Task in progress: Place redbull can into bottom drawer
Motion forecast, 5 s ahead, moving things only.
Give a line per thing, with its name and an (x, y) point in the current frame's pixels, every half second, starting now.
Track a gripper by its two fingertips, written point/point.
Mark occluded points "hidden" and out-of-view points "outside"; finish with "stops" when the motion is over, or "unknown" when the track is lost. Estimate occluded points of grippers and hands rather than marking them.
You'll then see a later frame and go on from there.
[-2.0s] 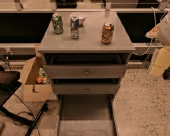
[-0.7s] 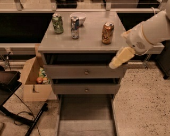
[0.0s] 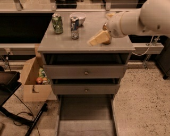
silver and blue Red Bull can: (75, 28) (75, 28) (75, 28) (75, 28) (75, 28) (73, 27) (71, 27) (68, 27) (75, 23) (85, 19) (92, 28)
robot gripper with yellow fingers: (88, 44)/(106, 16) (82, 36)/(102, 9) (78, 33)/(100, 10) (73, 30)/(97, 14) (69, 27)/(92, 15) (65, 26)/(82, 17) (61, 24)/(72, 19) (59, 23)/(68, 19) (66, 20)/(76, 15) (76, 15)/(86, 10) (85, 26)/(95, 21)

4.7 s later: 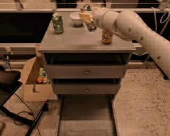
silver and blue Red Bull can: (88, 18) (94, 34) (96, 39) (96, 39) (96, 39) (96, 39) (97, 39) (97, 38) (97, 38) (94, 33) (93, 26)
robot gripper with yellow fingers: (79, 14)/(90, 9) (87, 32)/(98, 28) (90, 38)/(101, 34) (90, 38)/(101, 34) (90, 38)/(101, 34) (90, 38)/(101, 34) (87, 41)/(103, 32) (84, 43)/(104, 31) (85, 41)/(102, 32) (85, 34)/(99, 28) (84, 26)/(98, 19)

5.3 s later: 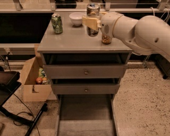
silver and blue Red Bull can: (93, 20) (93, 46) (95, 64) (96, 76) (90, 88) (85, 98) (83, 100) (81, 106) (78, 110) (74, 114) (73, 114)
robot gripper with yellow fingers: (83, 20)/(97, 13) (83, 45)/(98, 40) (85, 63)/(100, 57) (87, 76)/(100, 69) (81, 90)/(92, 82) (78, 100)/(86, 91) (76, 102)/(85, 93) (75, 108)/(83, 101) (72, 112)/(79, 106) (69, 116)/(75, 109) (68, 117)/(74, 110)

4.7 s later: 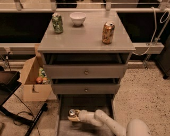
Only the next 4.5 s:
robot gripper with yellow fingers: (68, 117)/(74, 110) (68, 116)/(74, 110) (69, 115)/(75, 109) (69, 116)/(74, 107) (69, 120)/(74, 105) (71, 122)/(77, 103) (79, 122)/(85, 104) (87, 123)/(93, 104) (89, 122)/(97, 104) (90, 122)/(99, 104)

